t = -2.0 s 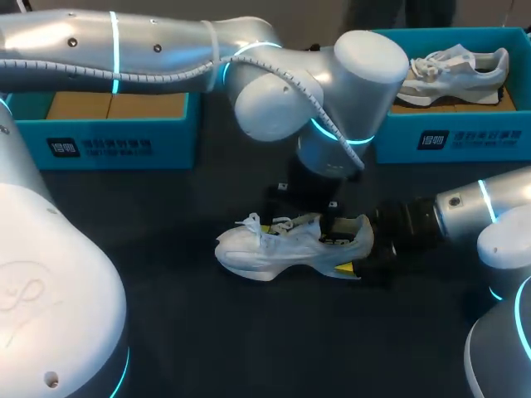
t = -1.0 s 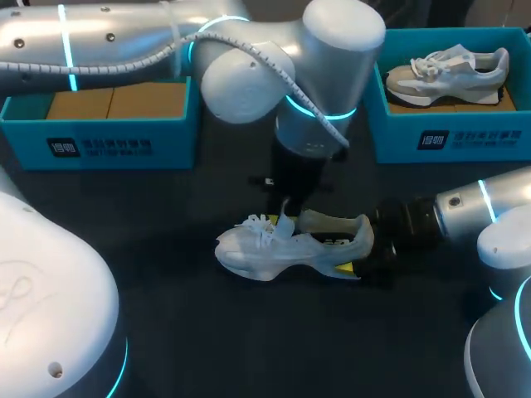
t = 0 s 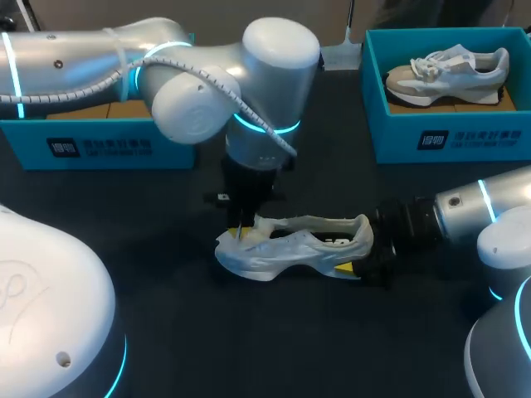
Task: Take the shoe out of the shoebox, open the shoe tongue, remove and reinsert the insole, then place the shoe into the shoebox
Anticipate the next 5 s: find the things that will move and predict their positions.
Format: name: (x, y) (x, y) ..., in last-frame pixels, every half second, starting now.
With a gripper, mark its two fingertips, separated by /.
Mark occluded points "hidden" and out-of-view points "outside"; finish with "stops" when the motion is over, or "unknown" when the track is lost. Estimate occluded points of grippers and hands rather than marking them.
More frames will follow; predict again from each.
robot's left gripper: (235, 233)/(237, 233) (216, 244)/(234, 243) (201, 239)/(241, 238) (212, 222)/(258, 225) (228, 191)/(270, 208) (260, 167)/(291, 198) (302, 161)/(312, 202) (324, 199)/(321, 212) (327, 213)/(327, 213) (327, 212)/(327, 213) (324, 224)/(323, 224)

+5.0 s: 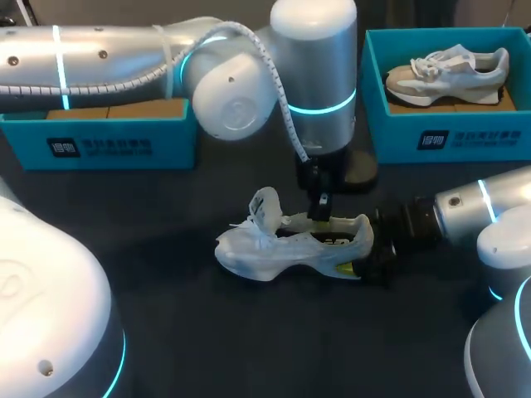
blue and black insole: (299, 245) (299, 245) (299, 245) (299, 245) (299, 245) (299, 245) (299, 244) (299, 243) (299, 240) (299, 237) (300, 233)
robot's left gripper: (324, 224)/(323, 224) (322, 235)/(322, 236) (315, 247)/(315, 247) (318, 244)/(313, 255) (323, 249)/(318, 259) (321, 246)/(315, 260) (317, 248)/(316, 252) (313, 250)/(312, 252) (308, 244)/(308, 244) (308, 234)/(308, 235) (304, 225)/(303, 225)

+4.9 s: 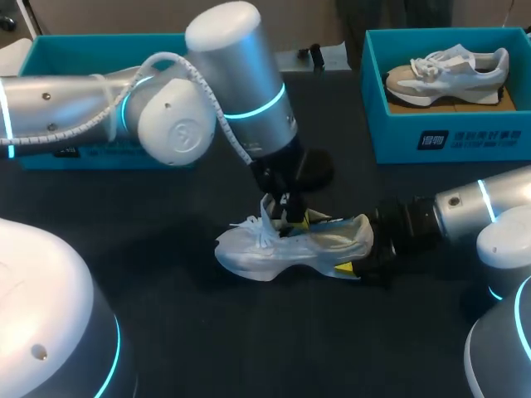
blue and black insole: (300, 234) (302, 231) (308, 232) stops
robot's left gripper: (303, 226)/(303, 227) (315, 219)/(315, 219) (330, 217)/(327, 224) (331, 211)/(327, 230) (329, 204)/(324, 247) (332, 207)/(329, 254) (334, 209)/(334, 251) (337, 211)/(337, 240) (332, 216)/(333, 238) (331, 217)/(333, 237) (334, 229)/(335, 232)

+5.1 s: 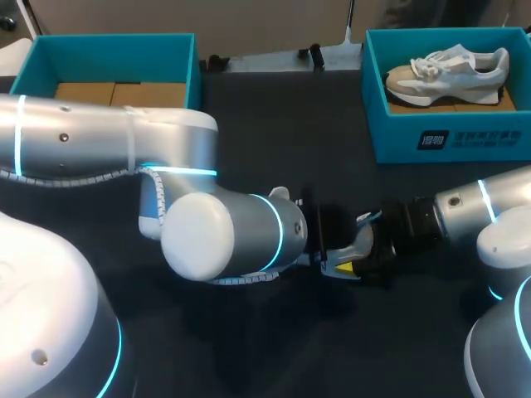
blue and black insole: (312, 233) (339, 211) (360, 185) (372, 161) (382, 139) (382, 120) (373, 107) (367, 96) (357, 93) (339, 102) (339, 101)
robot's left gripper: (338, 226)/(338, 228) (359, 199)/(359, 201) (382, 161)/(382, 163) (389, 144)/(389, 146) (402, 117)/(403, 120) (402, 101)/(403, 103) (385, 84)/(386, 87) (387, 69)/(388, 71) (378, 61)/(378, 62) (346, 76)/(345, 77) (346, 77)/(344, 77)

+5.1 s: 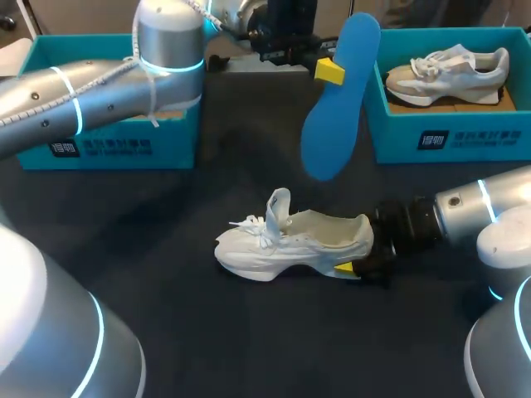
blue and black insole: (339, 101) (334, 91) (320, 97) (306, 103) (304, 105) (325, 99) (323, 105) (319, 122) (315, 126) stops
robot's left gripper: (346, 77)/(344, 77) (340, 66)/(338, 66) (321, 67)/(319, 67) (312, 69)/(311, 69) (311, 74)/(310, 74) (332, 66)/(332, 66) (334, 63)/(334, 63) (330, 76)/(330, 76) (326, 83)/(326, 82) stops

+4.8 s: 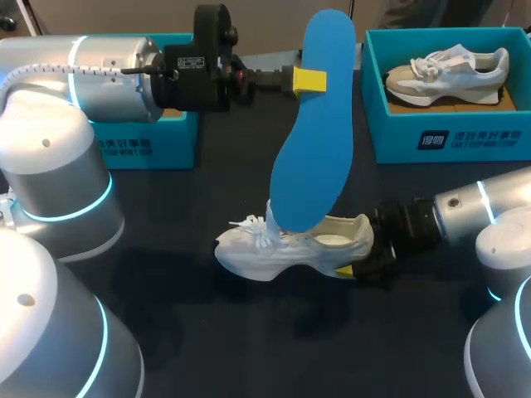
robot's right gripper: (336, 272)/(332, 236) (347, 266)/(345, 230) (349, 253)/(348, 216) (342, 244)/(345, 206) (338, 239)/(343, 201) (336, 237)/(342, 199) (335, 235)/(340, 197) (333, 234)/(338, 196) (325, 231)/(328, 195) (317, 238)/(317, 214) (313, 232)/(313, 231)

